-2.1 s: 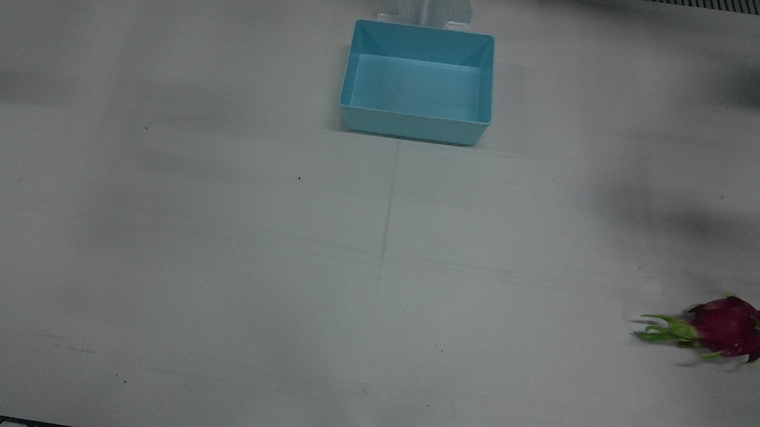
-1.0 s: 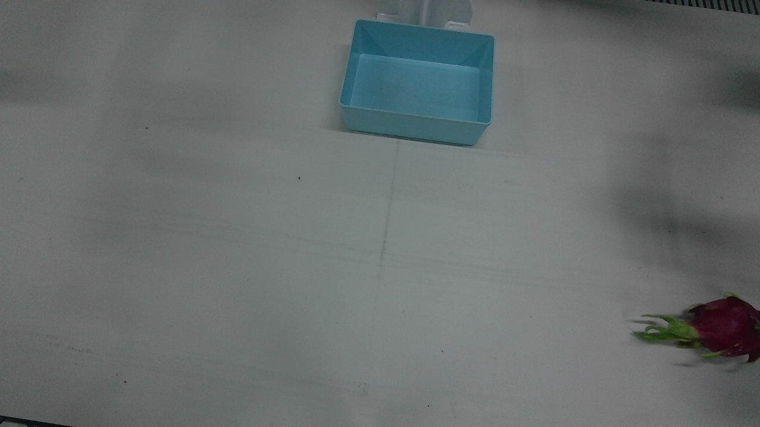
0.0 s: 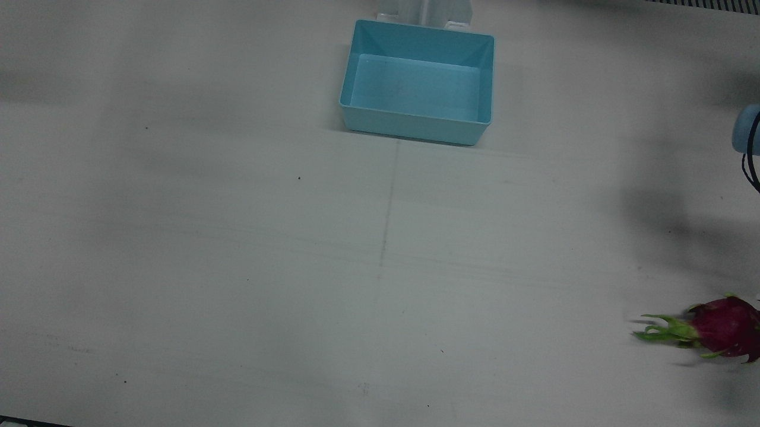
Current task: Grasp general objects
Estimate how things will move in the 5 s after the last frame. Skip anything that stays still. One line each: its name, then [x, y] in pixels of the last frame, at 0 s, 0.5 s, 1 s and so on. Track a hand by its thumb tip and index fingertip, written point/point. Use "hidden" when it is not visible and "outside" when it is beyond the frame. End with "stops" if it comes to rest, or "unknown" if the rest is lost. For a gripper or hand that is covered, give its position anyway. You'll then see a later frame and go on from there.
dragon fruit: [717, 327] [717, 327] [717, 327] [717, 327] [717, 327] [716, 327] [713, 325] [710, 324] [710, 322] [716, 316] [723, 306]
white and black robot hand: outside outside [744, 288]/[759, 358] [741, 290]/[756, 354] [738, 291]/[752, 351] [731, 290]/[743, 346] [715, 287]/[724, 339] [699, 283]/[705, 331] [694, 280]/[696, 329] [710, 276]/[706, 331] [724, 262]/[714, 326]

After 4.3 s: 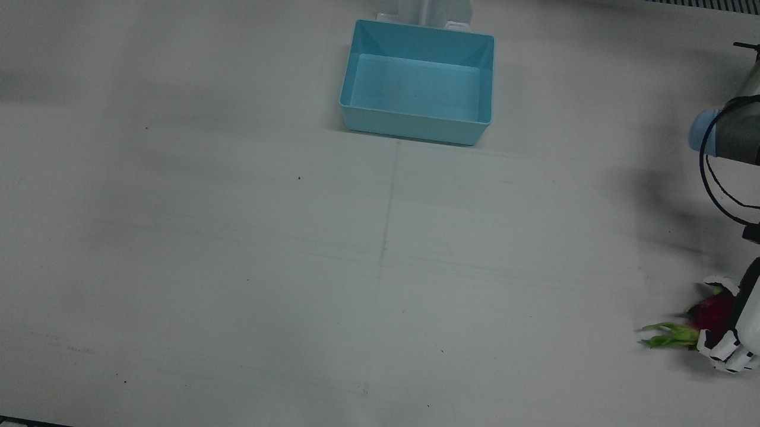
dragon fruit: [714, 320] [721, 310] [727, 299] [720, 283] [660, 245] [587, 191] [492, 108] [438, 54] [427, 27] [418, 42] [409, 64]
white and black robot hand: [704, 281]/[703, 333] [719, 267]/[711, 328] [733, 253]/[718, 322] [734, 236]/[711, 308] [685, 206]/[645, 260] [621, 166]/[568, 198] [530, 105]/[469, 107] [476, 60]/[412, 50] [464, 27]/[403, 14] [460, 16]/[391, 5] [456, 8]/[378, 0]

